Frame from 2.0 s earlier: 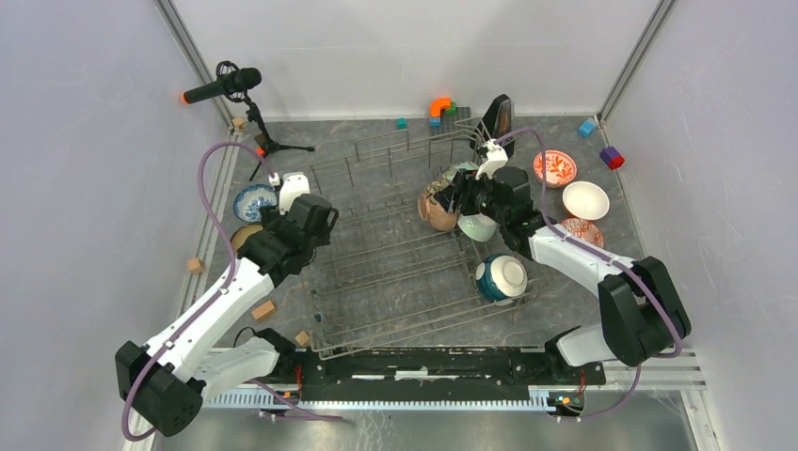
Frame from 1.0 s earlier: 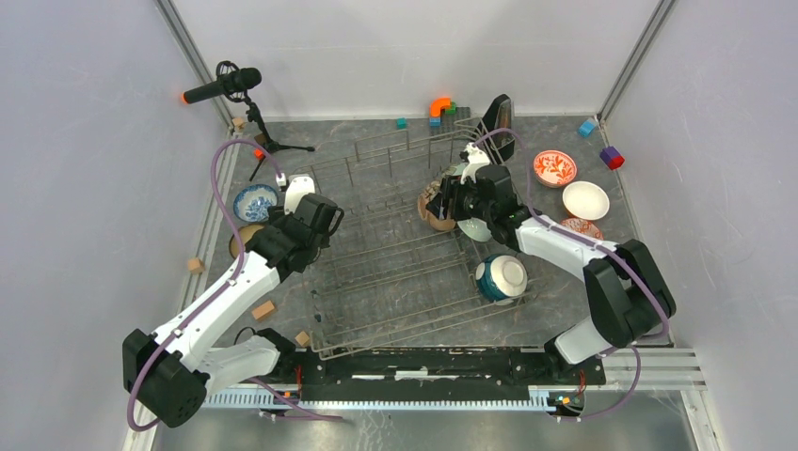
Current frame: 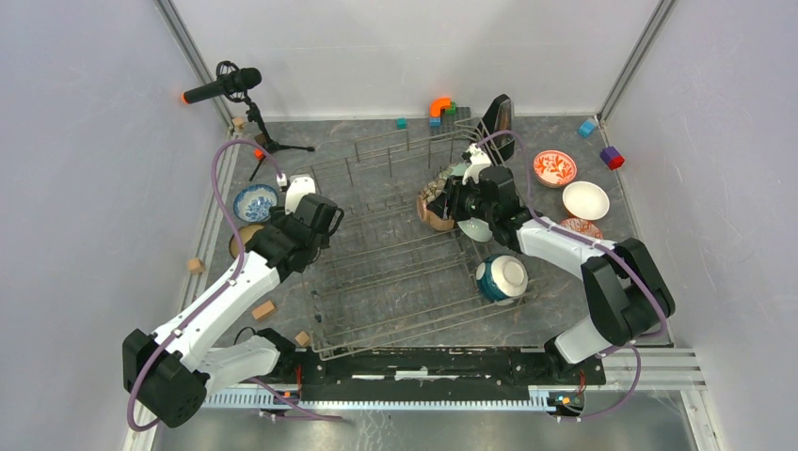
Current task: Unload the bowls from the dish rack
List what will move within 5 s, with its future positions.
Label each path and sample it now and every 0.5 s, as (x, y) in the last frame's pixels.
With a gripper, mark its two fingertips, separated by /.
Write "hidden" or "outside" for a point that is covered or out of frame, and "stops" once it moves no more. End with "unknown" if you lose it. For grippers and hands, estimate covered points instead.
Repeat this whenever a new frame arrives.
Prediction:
robot's left gripper: (287, 236)/(314, 233) (286, 237)/(312, 234) (284, 238)/(308, 235) (295, 240)/(295, 240) (299, 232)/(299, 232) stops
robot's right gripper: (429, 206)/(440, 204) (431, 208)/(441, 207) (432, 207)/(442, 206) (433, 206)/(443, 205) (436, 203)/(445, 202) (437, 199)/(445, 199) (437, 199)/(445, 199) (439, 190)/(446, 192) (442, 194)/(449, 194) (433, 202)/(462, 194) (423, 193)/(456, 179)

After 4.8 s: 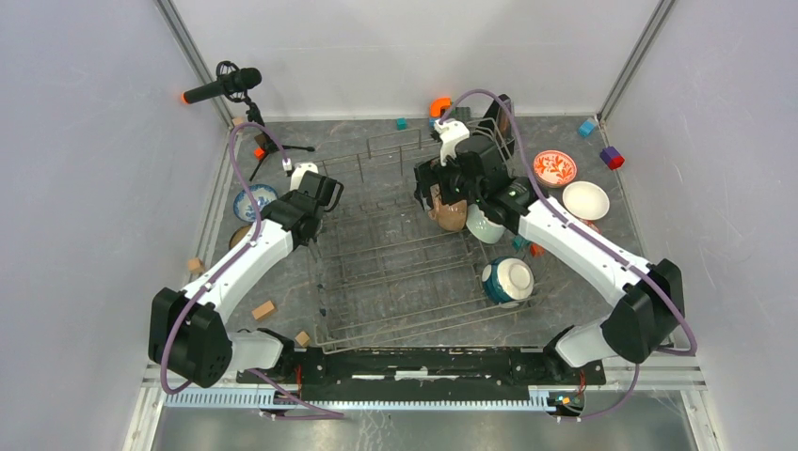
brown bowl with tan interior: (448, 208) (449, 209) (450, 209) (450, 209) (449, 209) (449, 208) (449, 207) (450, 207) (451, 201) (448, 217) (444, 236)
robot's right gripper: (419, 192)/(450, 178) (432, 194)/(466, 182) (434, 204)/(468, 194) (434, 204)/(466, 197) (436, 203)/(462, 198) (439, 200)/(465, 196) (439, 199)/(465, 195) (439, 201)/(465, 196) (440, 196)/(467, 192) (448, 173)/(454, 171) (442, 173)/(449, 171)

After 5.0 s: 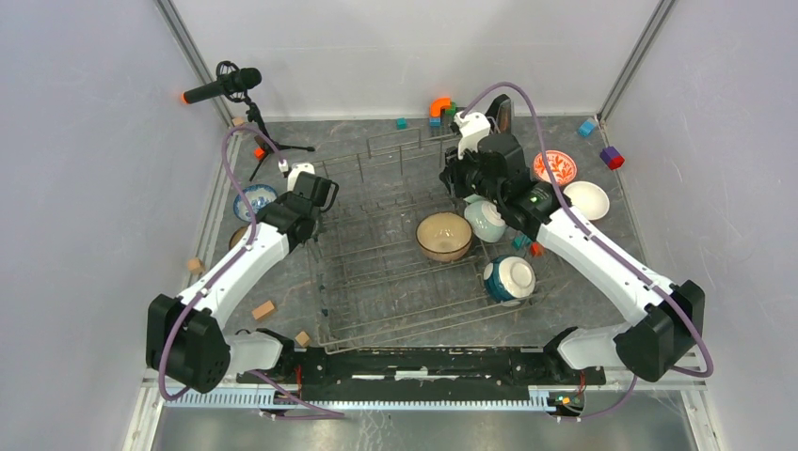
brown bowl with tan interior: (444, 237) (440, 237) (436, 238) (435, 237) (434, 235) (432, 239) (419, 259) (421, 263) (420, 265) (417, 267) (413, 266)
robot's left gripper: (306, 227)/(306, 227) (304, 228)/(310, 227) (302, 233)/(310, 231) (302, 234)/(311, 231) (300, 233)/(311, 230) (278, 227)/(314, 216) (321, 209)/(356, 211) (375, 229)/(401, 240) (388, 242)/(404, 250) (391, 253)/(395, 255) (383, 250)/(386, 251)
robot's right gripper: (441, 175)/(449, 171) (454, 225)/(474, 216) (455, 237)/(476, 231) (453, 239)/(464, 238) (456, 231)/(457, 231) (448, 223)/(449, 223) (439, 233)/(440, 232) (440, 237)/(441, 237) (436, 241)/(437, 240) (436, 241)/(437, 241) (429, 236)/(441, 228)

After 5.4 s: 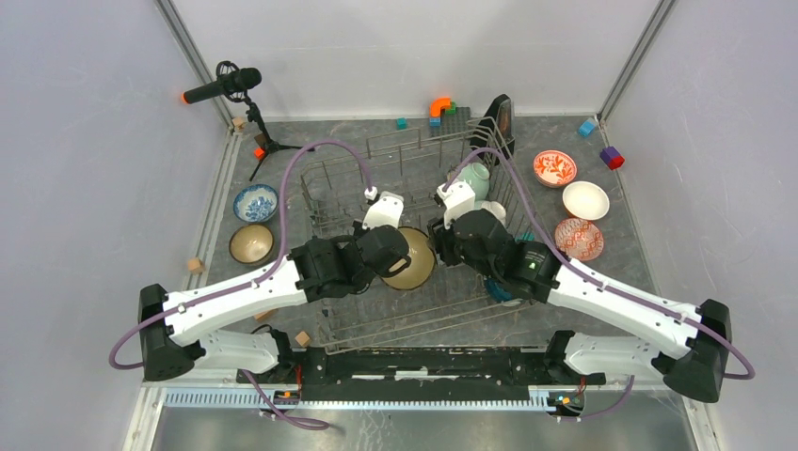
brown bowl with tan interior: (405, 258) (403, 251) (406, 253) (441, 222) (498, 160) (598, 155) (621, 217) (612, 245) (602, 273) (611, 276) (613, 277)
robot's left gripper: (378, 244)/(380, 245) (373, 239)/(376, 240) (368, 235)/(391, 239) (351, 223)/(390, 227) (316, 221)/(355, 226) (310, 225)/(350, 230) (313, 230)/(353, 235) (315, 232)/(354, 237) (317, 234)/(356, 239) stops
robot's right gripper: (428, 240)/(444, 232) (423, 243)/(429, 240) (428, 239)/(428, 239) (452, 225)/(452, 225) (541, 130)/(541, 130) (641, 177)/(641, 177) (650, 251)/(650, 251) (634, 290)/(634, 290) (624, 299)/(624, 300) (624, 290)/(630, 301) (625, 268)/(644, 299)

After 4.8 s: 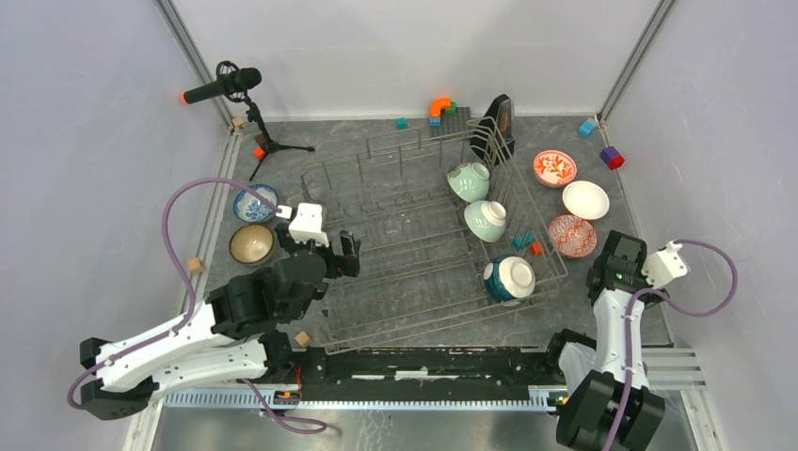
robot's left gripper: (319, 235)/(359, 240) (321, 235)/(360, 240) (371, 215)/(409, 222) (413, 191)/(444, 186) (438, 171)/(465, 163) (444, 179)/(466, 169) (451, 170)/(469, 159) (459, 167)/(473, 158) (454, 173)/(473, 162) (452, 178)/(475, 166) (458, 181)/(477, 174)
robot's right gripper: (621, 283)/(635, 307) (643, 195)/(666, 231) (534, 162)/(563, 175) (514, 196)/(544, 201) (514, 202)/(544, 204) stops

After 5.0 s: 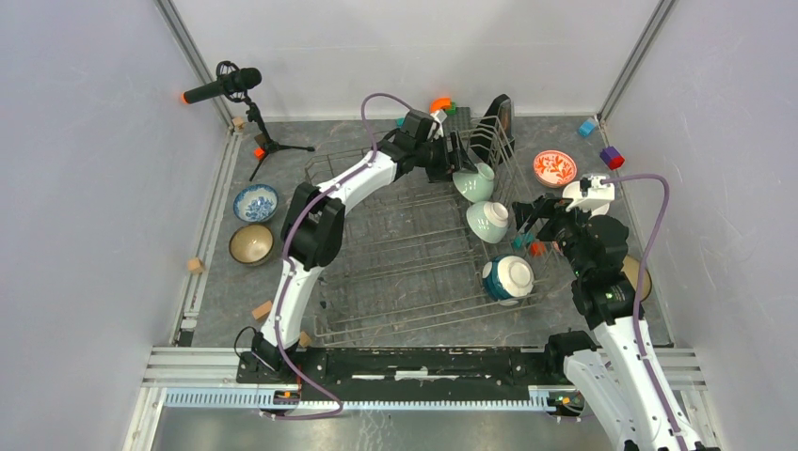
pale green bowl: (474, 182) (477, 183) (480, 182) (481, 181) (481, 161) (469, 138) (400, 161) (357, 213) (338, 225) (264, 207) (216, 240)
robot's left gripper: (457, 180)/(477, 173) (468, 187)/(478, 182) (474, 183)/(480, 179) (483, 175)/(483, 174) (482, 161)/(482, 160) (477, 133)/(477, 133) (397, 160)/(398, 160) (367, 241)/(368, 241) (356, 241)/(357, 241) (298, 215)/(299, 215) (246, 245)/(248, 244)
robot's right gripper: (513, 203)/(544, 204) (511, 200)/(541, 202) (510, 199)/(541, 200) (510, 198)/(539, 199) (512, 201)/(544, 204) (515, 212)/(549, 214) (513, 220)/(548, 219) (508, 217)/(541, 215) (510, 208)/(529, 208) (500, 214)/(533, 213) (503, 221)/(536, 220)

